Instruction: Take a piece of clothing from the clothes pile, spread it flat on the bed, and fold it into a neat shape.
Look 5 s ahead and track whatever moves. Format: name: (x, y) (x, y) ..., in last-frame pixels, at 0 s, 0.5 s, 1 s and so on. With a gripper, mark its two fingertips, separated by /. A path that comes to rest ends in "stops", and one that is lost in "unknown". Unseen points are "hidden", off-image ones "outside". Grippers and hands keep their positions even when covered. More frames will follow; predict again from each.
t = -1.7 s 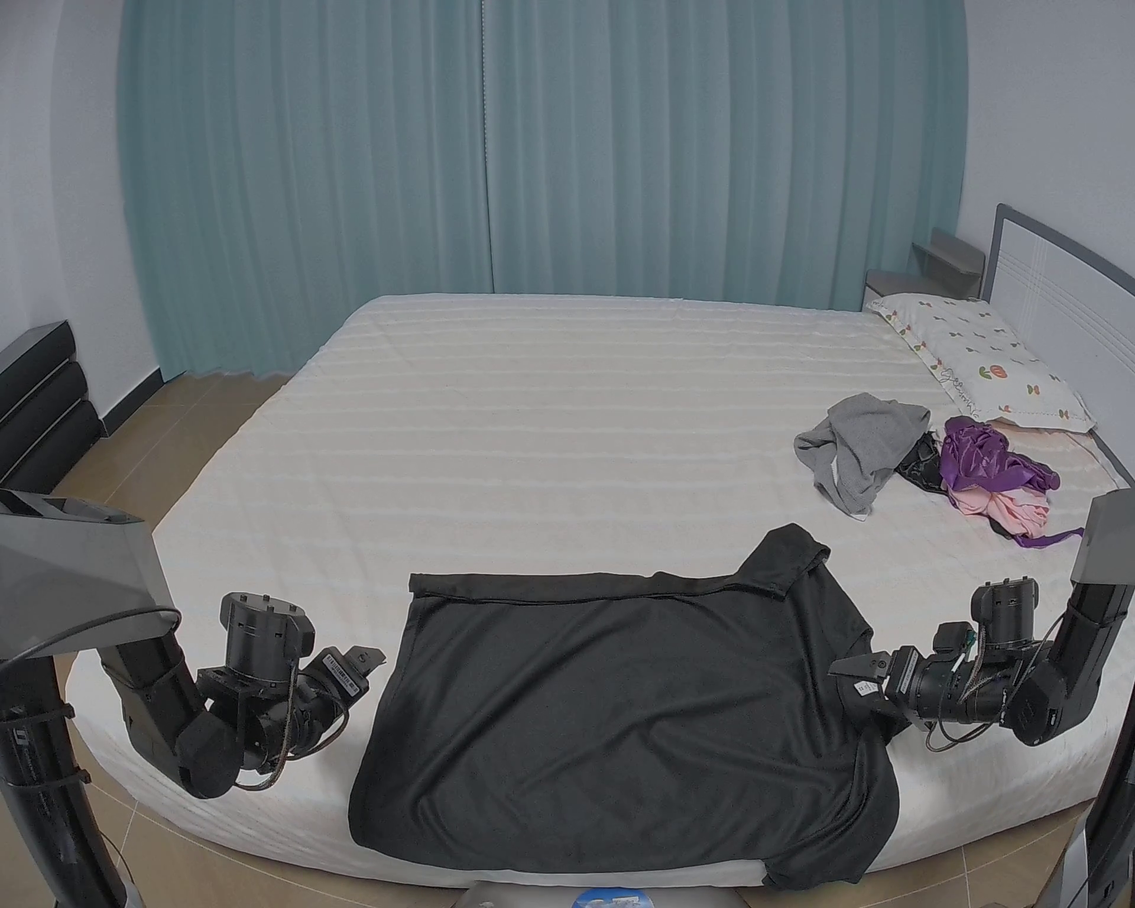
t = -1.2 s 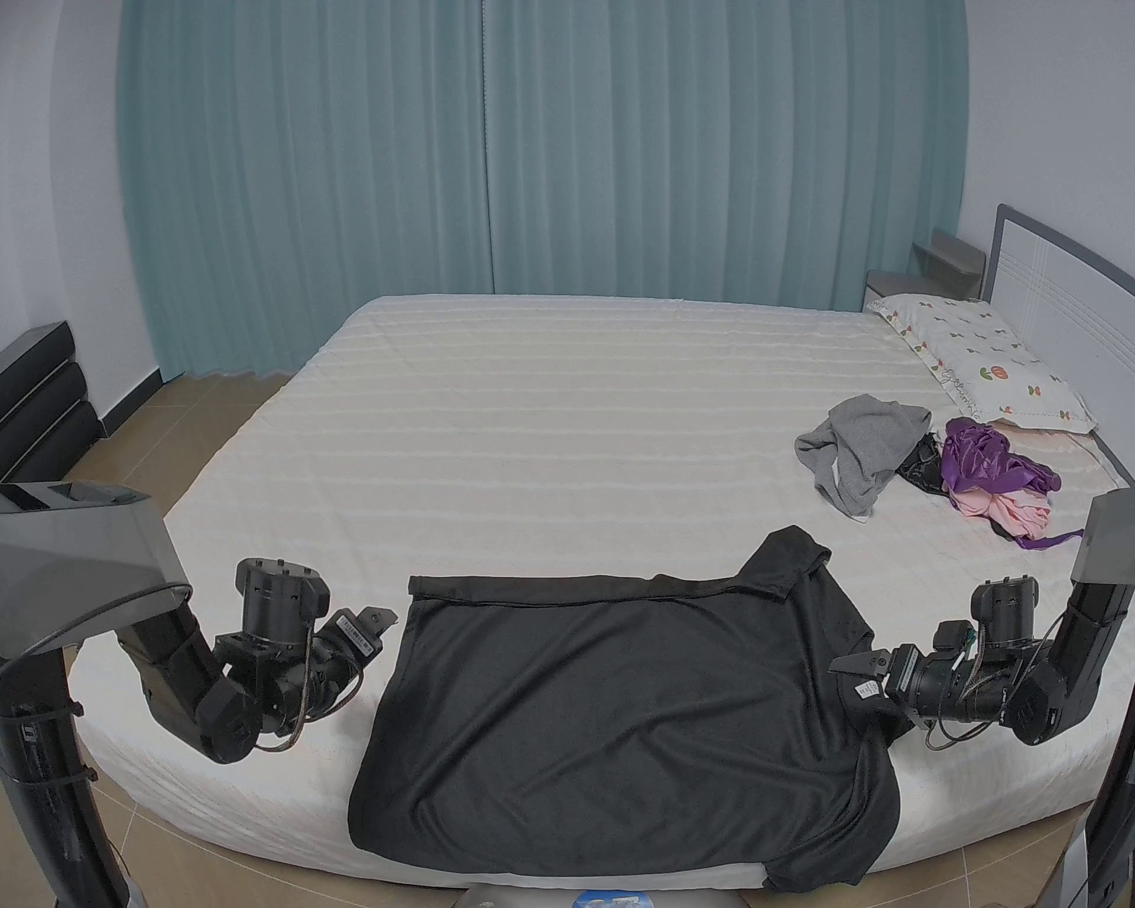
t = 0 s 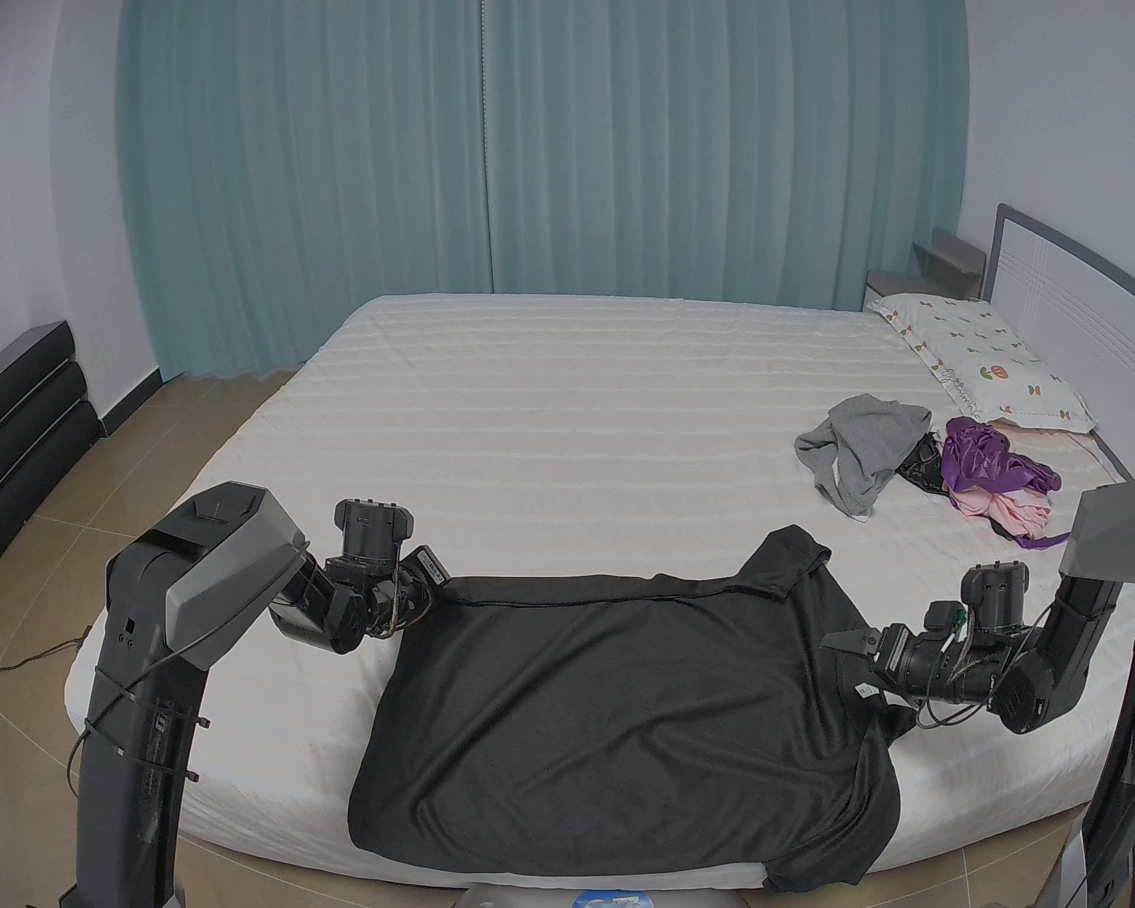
black T-shirt: (635, 722) (630, 713) (628, 709) (630, 698) (633, 679) (636, 660) (640, 644) (640, 661) stops
robot's left gripper: (424, 582)/(429, 578) (405, 538)/(408, 535) (400, 526)/(404, 523) (400, 529)/(403, 526) (390, 518)/(393, 515) (376, 493)/(379, 490) (381, 491)/(384, 488) (394, 507)/(397, 504) (378, 539)/(423, 498) (355, 564)/(403, 517) (329, 644)/(381, 592)
robot's right gripper: (826, 643)/(865, 678) (817, 573)/(860, 610) (800, 561)/(845, 587) (815, 580)/(823, 584) (837, 530)/(840, 532) (856, 454)/(859, 456) (853, 443)/(855, 445) (833, 496)/(836, 497) (811, 504)/(848, 529) (831, 512)/(871, 549) (864, 568)/(900, 614)

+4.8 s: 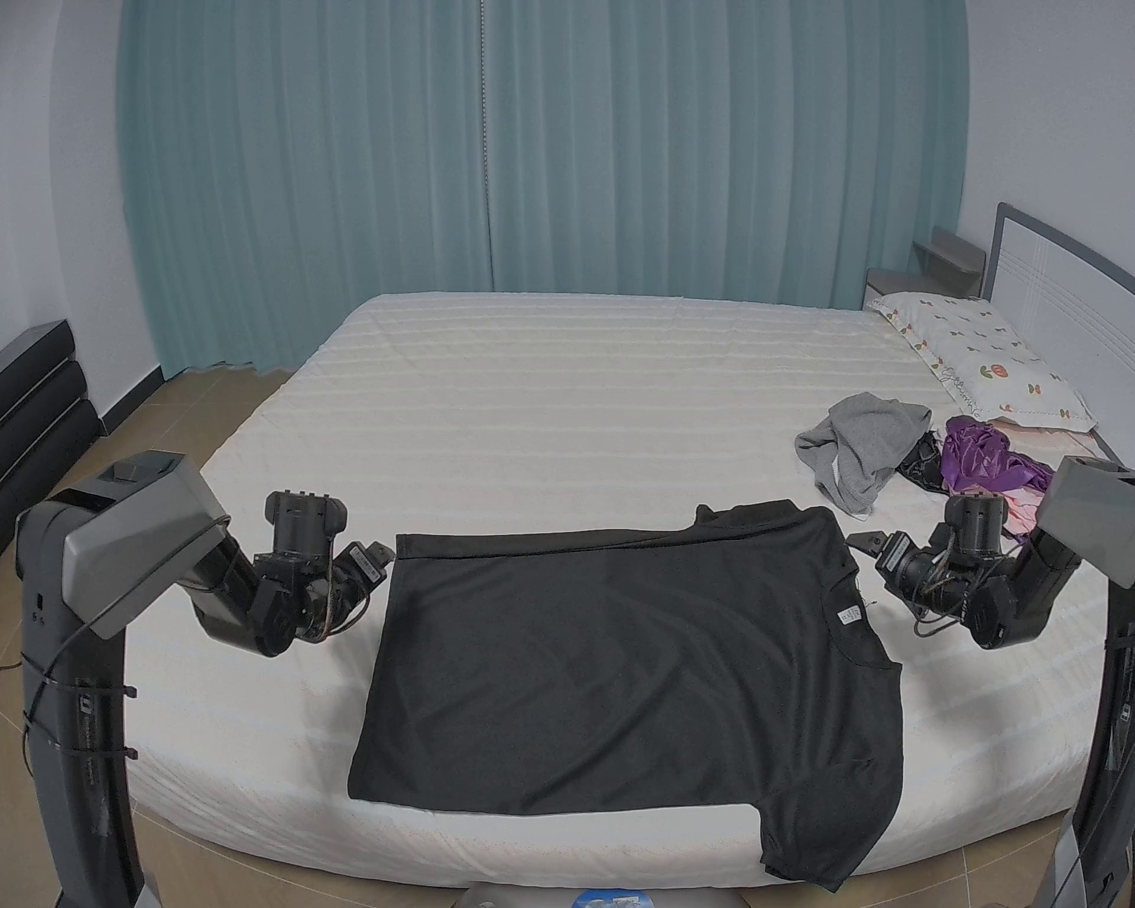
black T-shirt: (640, 672) (640, 659) (640, 647) (637, 638) (620, 642) (607, 645) stops
robot's left gripper: (339, 605)/(391, 557) (328, 689)/(379, 629) (339, 725)/(388, 664) (345, 731)/(391, 668) (348, 724)/(396, 663) (301, 721)/(362, 685) (306, 741)/(370, 714) (330, 734)/(336, 732) (321, 722)/(324, 720) stops
robot's right gripper: (849, 542)/(886, 586) (880, 601)/(914, 650) (877, 639)/(909, 688) (872, 648)/(905, 697) (868, 654)/(903, 701) (860, 661)/(896, 707) (859, 664)/(895, 709) (859, 664)/(895, 709) (826, 680)/(870, 715) (813, 686)/(861, 715) (832, 685)/(835, 687)

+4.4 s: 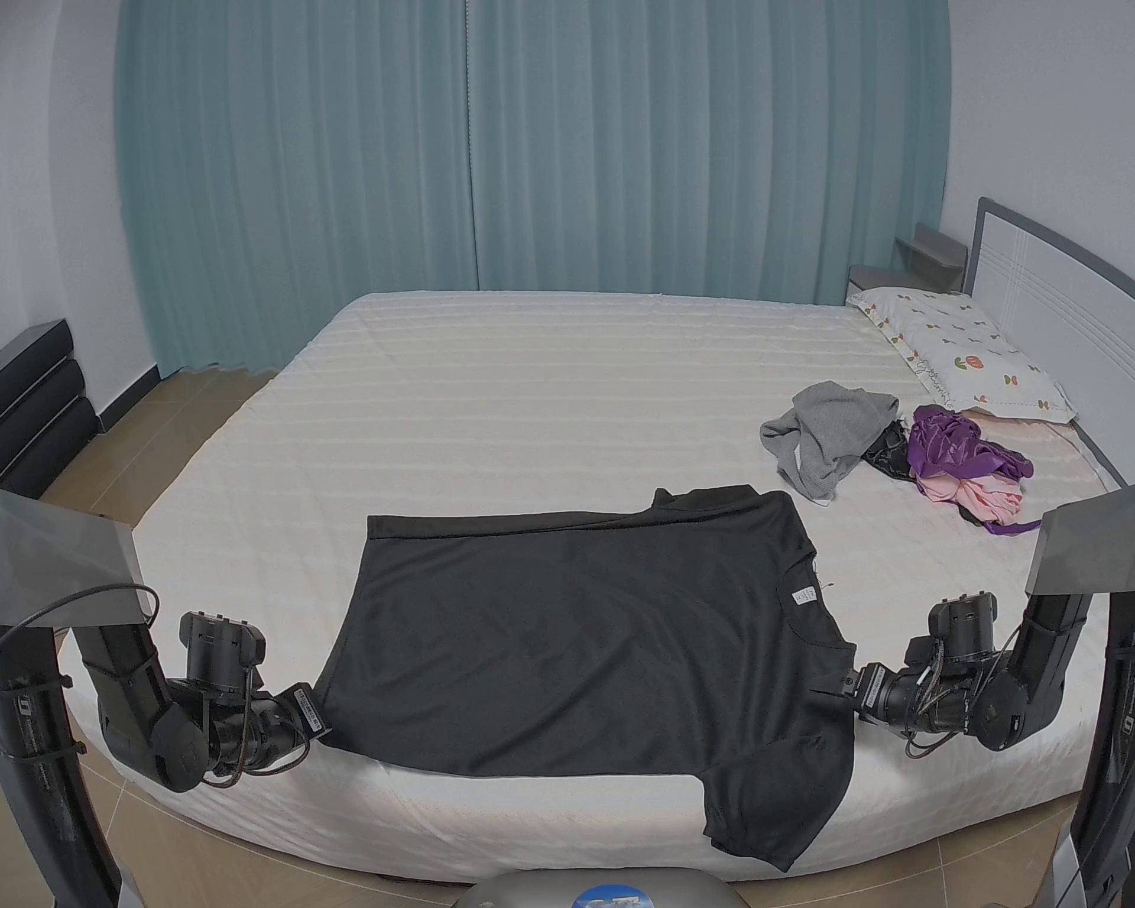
black T-shirt: (607, 645) (606, 645) (605, 644) (605, 644) (605, 644) (605, 644) (605, 644) (606, 644) (607, 657) (608, 681) (608, 693)
robot's left gripper: (318, 722)/(321, 720) (319, 724)/(322, 722) (319, 726)/(322, 724) (318, 730)/(321, 728) (317, 730)/(321, 728) (317, 731)/(320, 729) (317, 730)/(320, 728) (312, 733)/(315, 731) (298, 747)/(301, 746) (284, 776)/(288, 775) (275, 790)/(279, 790)
robot's right gripper: (813, 686)/(862, 715) (830, 690)/(838, 694) (831, 649)/(833, 650) (811, 640)/(862, 666) (812, 693)/(862, 711) (799, 736)/(851, 752) (825, 757)/(828, 757) (850, 753)/(853, 754) (877, 761)/(879, 762) (890, 791)/(893, 791) (900, 803)/(902, 803)

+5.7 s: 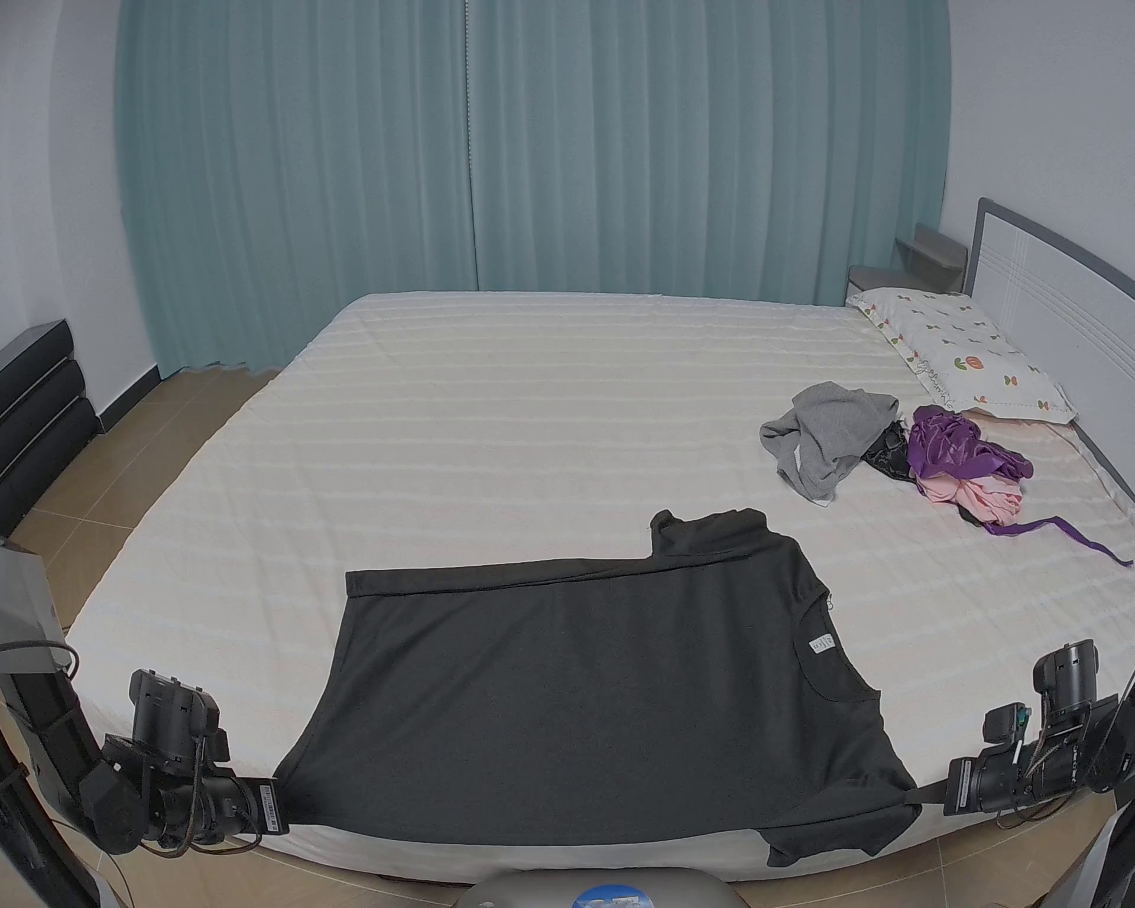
black T-shirt: (608, 701) (605, 660) (605, 660) (605, 660) (604, 657) (603, 656) (603, 656) (603, 656) (603, 656) (603, 656) (603, 670)
robot's left gripper: (272, 801)/(276, 801) (281, 721)/(285, 720) (284, 707)/(288, 706) (291, 696)/(295, 694) (305, 680)/(309, 678) (301, 688)/(305, 687) (312, 676)/(316, 675) (329, 671)/(334, 669) (302, 682)/(361, 642) (303, 673)/(352, 619) (309, 677)/(360, 624)
robot's right gripper: (909, 798)/(911, 798) (909, 717)/(912, 718) (898, 715)/(901, 716) (890, 697)/(893, 697) (873, 674)/(876, 675) (868, 662)/(870, 663) (858, 657)/(860, 658) (838, 656)/(841, 657) (816, 638)/(860, 670) (816, 630)/(854, 671) (815, 640)/(854, 681)

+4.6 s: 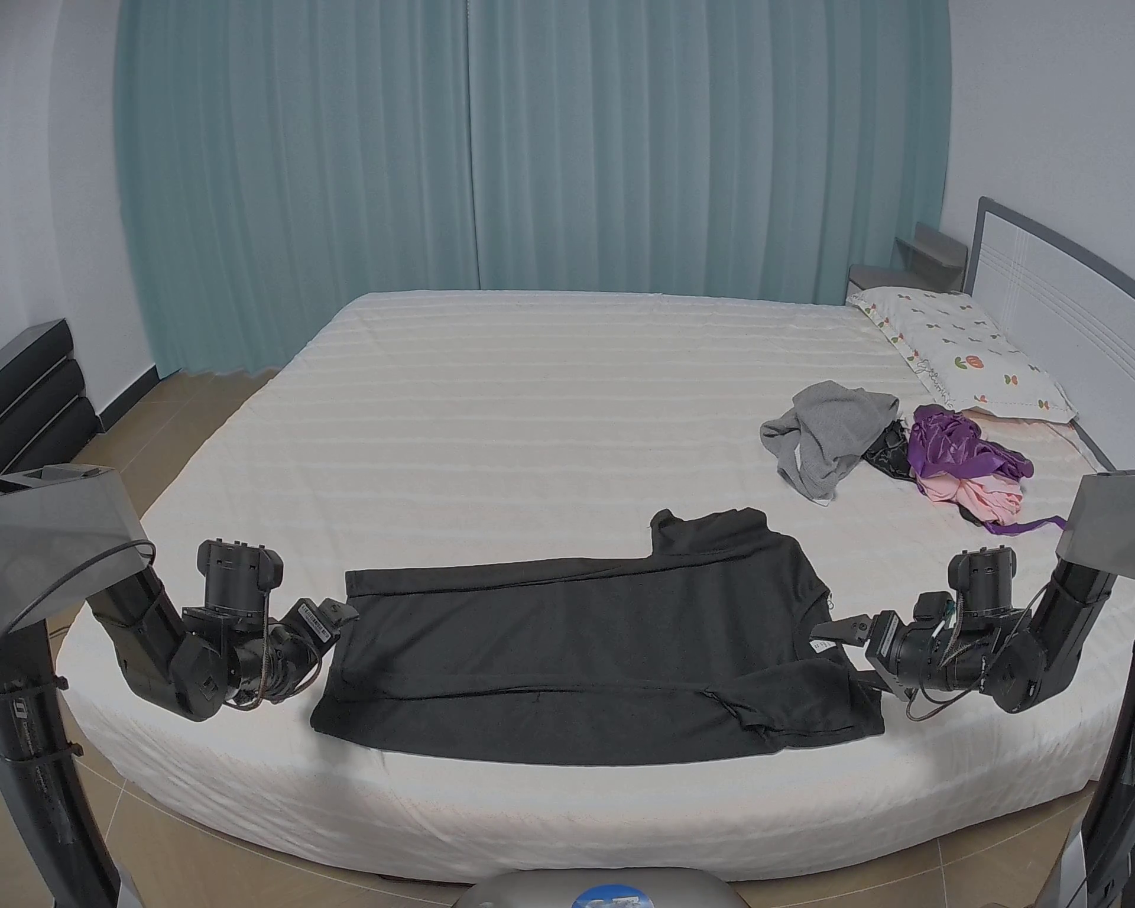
black T-shirt: (603, 656) (602, 672) (595, 679) (585, 686) stops
robot's left gripper: (303, 671)/(353, 617) (310, 678)/(362, 624) (317, 691)/(370, 639) (329, 715)/(386, 667) (333, 727)/(394, 681) (343, 716)/(403, 671) (307, 663)/(356, 610) (303, 672)/(360, 630) (335, 682)/(357, 670) (331, 668)/(335, 666) (323, 665)/(327, 662)
robot's right gripper: (815, 634)/(853, 675) (815, 640)/(854, 681) (816, 641)/(854, 681) (814, 644)/(852, 684) (813, 644)/(852, 684) (811, 645)/(850, 685) (808, 645)/(848, 684) (809, 644)/(848, 684) (809, 647)/(849, 686) (805, 651)/(850, 678) (784, 666)/(831, 673)

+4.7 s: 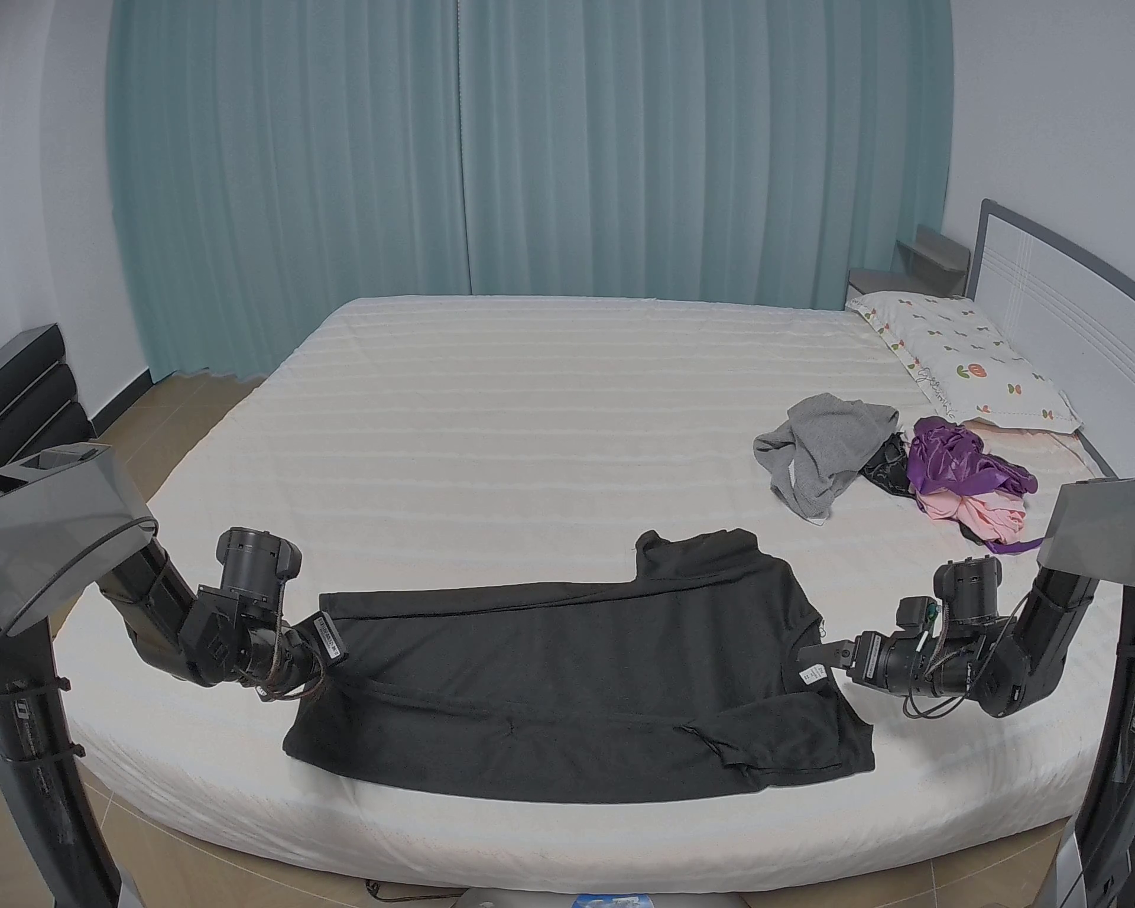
robot's left gripper: (326, 664)/(330, 662) (322, 666)/(326, 663) (320, 667)/(324, 665) (308, 674)/(312, 671) (277, 696)/(281, 693) (259, 722)/(263, 720) (254, 740)/(258, 738) (266, 712)/(271, 709) (286, 698)/(290, 696) (301, 702)/(305, 699) (277, 719)/(334, 681)
robot's right gripper: (801, 655)/(848, 673) (781, 680)/(828, 677) (806, 698)/(815, 695) (823, 703)/(825, 702) (846, 722)/(848, 721) (859, 735)/(861, 734) (867, 741)/(870, 740) (851, 714)/(853, 713) (828, 698)/(830, 697) (811, 691)/(813, 690) (787, 691)/(830, 688)

